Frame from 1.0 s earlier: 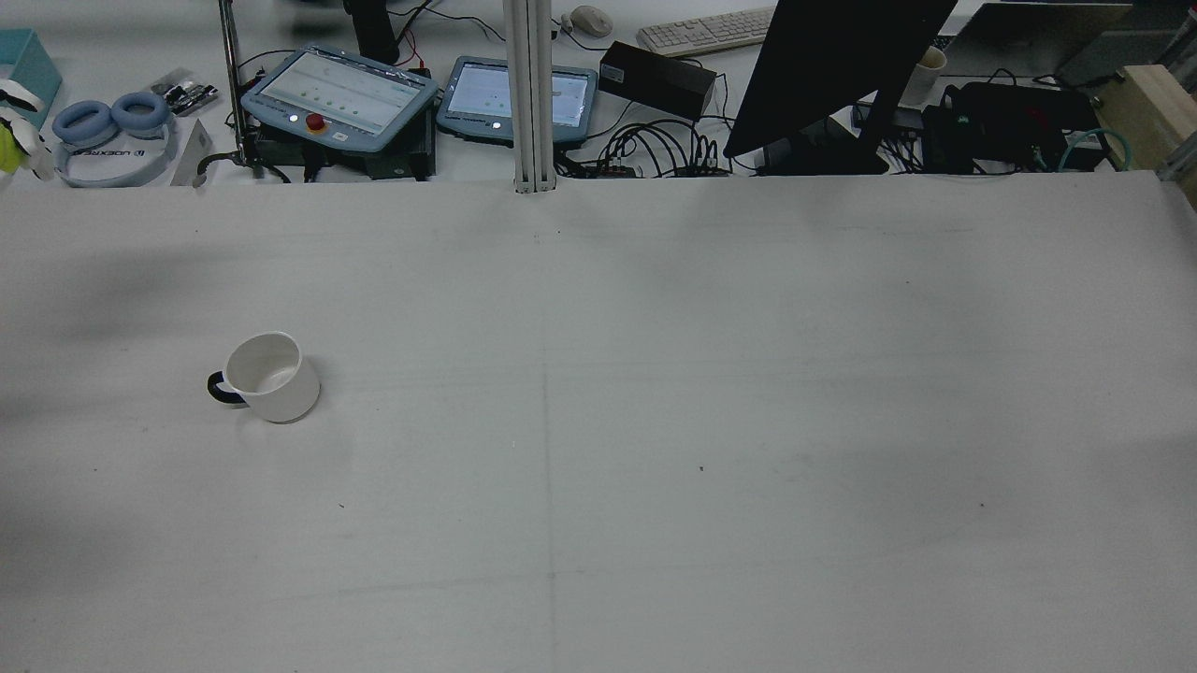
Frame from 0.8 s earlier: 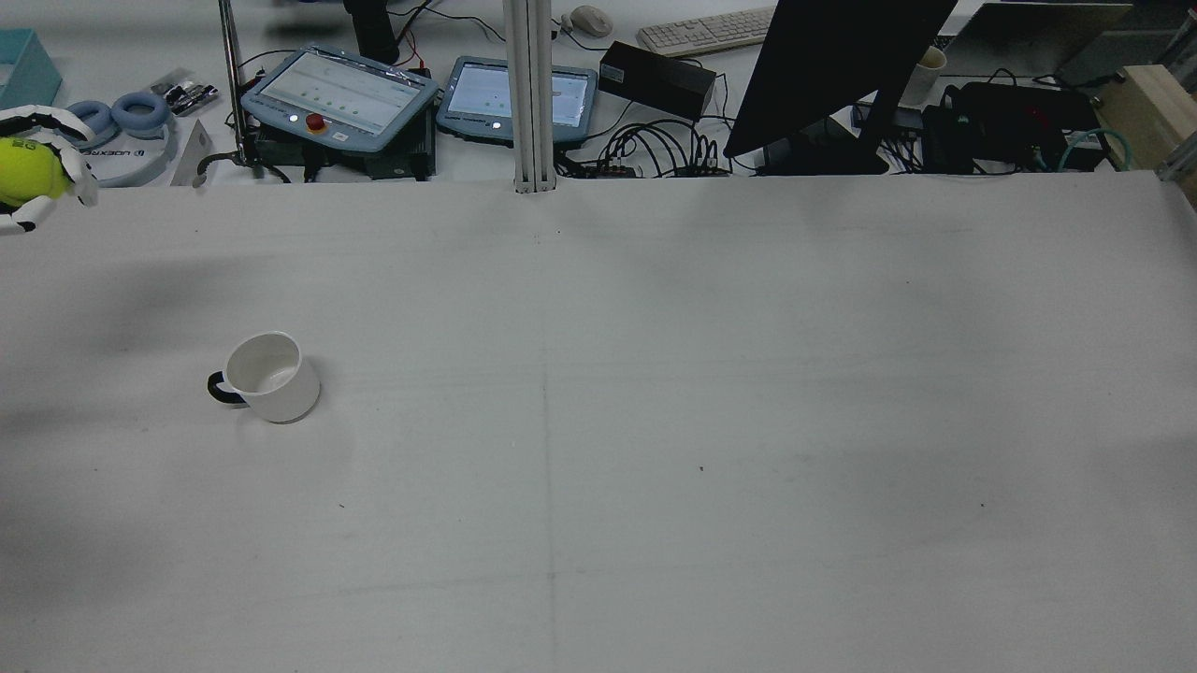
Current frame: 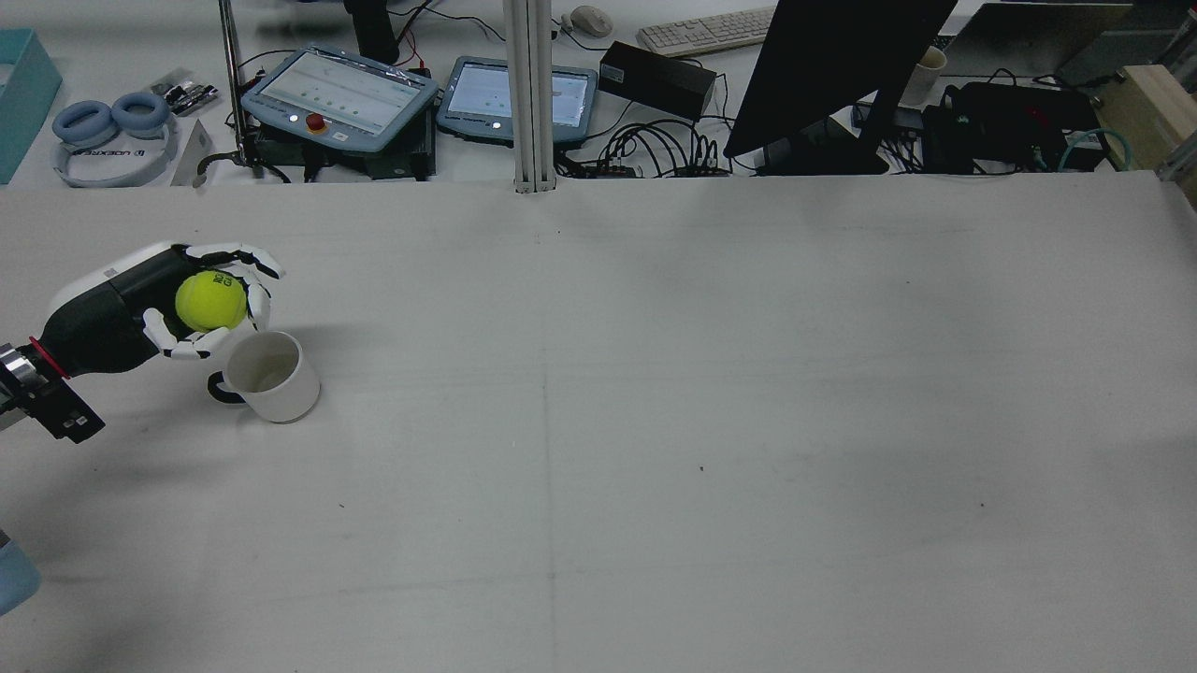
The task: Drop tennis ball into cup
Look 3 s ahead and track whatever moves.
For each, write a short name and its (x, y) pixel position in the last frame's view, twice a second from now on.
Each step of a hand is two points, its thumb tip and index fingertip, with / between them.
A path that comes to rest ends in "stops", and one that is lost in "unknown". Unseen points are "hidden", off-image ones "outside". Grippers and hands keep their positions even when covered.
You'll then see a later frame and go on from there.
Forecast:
yellow tennis ball: (211, 301) (205, 304) (214, 319) (224, 323) (242, 338) (270, 368) (271, 374)
black and white robot hand: (226, 333)/(281, 277) (230, 326)/(284, 251) (241, 343)/(293, 259) (250, 347)/(301, 266) (261, 358)/(308, 273) (246, 347)/(287, 251) (157, 239)/(202, 161)

